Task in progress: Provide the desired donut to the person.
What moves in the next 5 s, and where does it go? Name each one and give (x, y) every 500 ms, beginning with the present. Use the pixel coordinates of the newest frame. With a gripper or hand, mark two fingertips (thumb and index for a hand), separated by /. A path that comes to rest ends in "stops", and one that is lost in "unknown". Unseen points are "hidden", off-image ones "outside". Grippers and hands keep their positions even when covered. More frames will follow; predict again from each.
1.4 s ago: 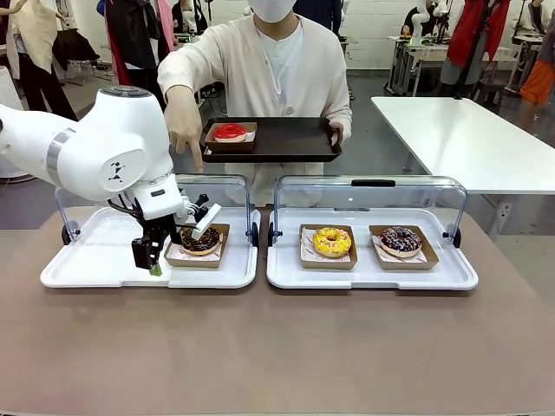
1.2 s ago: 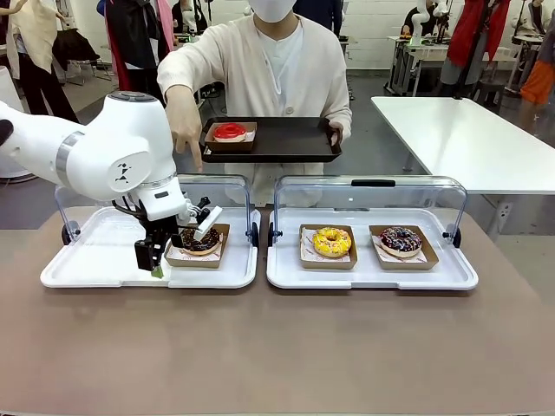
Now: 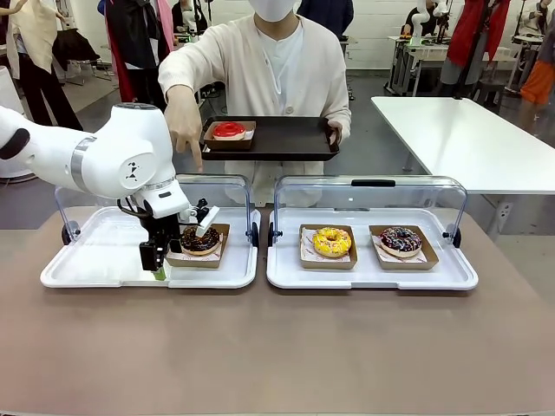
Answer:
chocolate donut in paper box: (198, 245) (197, 246) (196, 247) (196, 248) (199, 250) (182, 246) (162, 230) (161, 209) (160, 200) (160, 198) (162, 195)
red donut in paper box: (230, 134) (230, 134) (229, 134) (230, 133) (232, 133) (232, 136) (232, 136) (232, 134) (226, 136) (218, 141) (210, 151)
black serving tray: (270, 138) (269, 137) (268, 137) (268, 137) (270, 138) (270, 140) (270, 140) (270, 138) (267, 141) (262, 146) (257, 155)
hand on the left: (194, 142)/(200, 170) (193, 143)/(199, 170) (192, 143)/(198, 170) (191, 140)/(194, 163) (188, 118)/(180, 125) (198, 129)/(193, 146) (203, 123)/(196, 141) (202, 121)/(195, 140) (196, 125)/(189, 143) (185, 133)/(179, 150) (176, 138)/(174, 160)
hand on the right: (330, 122)/(331, 141) (330, 122)/(331, 141) (330, 122)/(331, 141) (330, 122)/(331, 141) (333, 124)/(334, 142) (334, 126)/(335, 144) (335, 126)/(336, 144) (336, 124)/(337, 142) (339, 125)/(339, 144) (343, 129)/(341, 149) (341, 135)/(339, 159)
robot's left gripper: (161, 278)/(178, 253) (165, 278)/(177, 259) (168, 276)/(177, 262) (173, 270)/(174, 269) (173, 269)/(173, 269) (153, 260)/(154, 260) (121, 236)/(121, 236) (122, 213)/(122, 213) stops

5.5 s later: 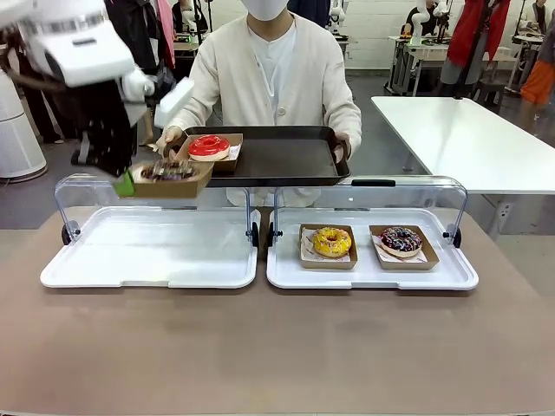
chocolate donut in paper box: (167, 177) (250, 111) (278, 116) (290, 139) (292, 148) (292, 153) (291, 152) (290, 152) (287, 153) (295, 144) (305, 133)
red donut in paper box: (209, 152) (208, 150) (208, 150) (209, 151) (209, 151) (209, 152) (209, 151) (208, 152) (205, 153) (218, 145) (234, 134)
black serving tray: (255, 156) (254, 155) (254, 155) (255, 155) (255, 156) (255, 157) (255, 155) (254, 157) (252, 158) (262, 149) (274, 138)
hand on the left: (173, 133)/(170, 157) (173, 132)/(171, 157) (173, 132)/(172, 158) (173, 133)/(172, 158) (173, 133)/(173, 159) (173, 134)/(173, 160) (173, 134)/(173, 159) (170, 136)/(171, 160) (166, 137)/(169, 162) (180, 132)/(182, 154) (198, 124)/(200, 144)
hand on the right: (340, 136)/(337, 159) (339, 135)/(337, 158) (339, 135)/(337, 158) (339, 135)/(337, 158) (339, 135)/(337, 159) (339, 136)/(337, 159) (339, 135)/(337, 159) (338, 136)/(335, 159) (335, 136)/(333, 159) (339, 129)/(337, 150) (345, 121)/(343, 138)
robot's left gripper: (130, 185)/(131, 185) (219, 115)/(220, 115) (276, 123)/(276, 122) (276, 149)/(277, 148) (271, 160)/(272, 155) (272, 162)/(275, 152) (271, 165)/(277, 144) (270, 163)/(277, 140) (238, 143)/(250, 119) (111, 166)/(135, 138) (80, 185)/(103, 159)

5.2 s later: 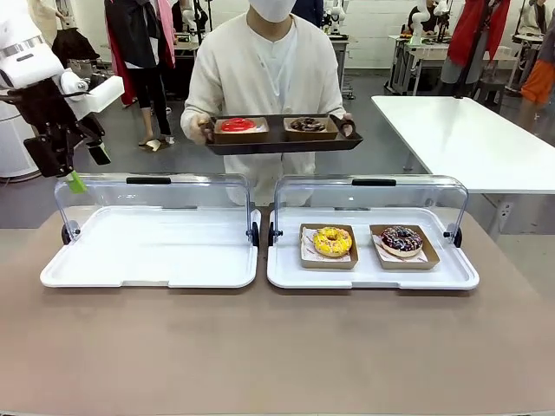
chocolate donut in paper box: (310, 128) (346, 116) (382, 105) (409, 108) (434, 114) (458, 124) (470, 134) stops
red donut in paper box: (240, 129) (304, 124) (368, 118) (411, 123) (450, 130) (477, 141) (489, 152) (492, 156) stops
black serving tray: (279, 133) (326, 124) (372, 115) (408, 119) (441, 125) (466, 135) (477, 145) stops
hand on the left: (206, 121)/(207, 140) (279, 121)/(279, 137) (353, 121)/(352, 133) (407, 130)/(402, 140) (456, 141)/(446, 150) (489, 153)/(478, 161) (501, 161)/(492, 171) (503, 164)/(494, 174) stops
hand on the right: (347, 118)/(345, 133) (363, 104)/(359, 116) (380, 90)/(372, 99) (398, 94)/(389, 101) (417, 101)/(407, 107) (438, 111)/(426, 116) (450, 122)/(437, 126) (453, 126)/(439, 129) stops
robot's left gripper: (81, 191)/(105, 165) (80, 188)/(104, 163) (75, 188)/(99, 164) (15, 197)/(41, 173) (12, 194)/(34, 171) outside/(18, 155) outside/(14, 153) stops

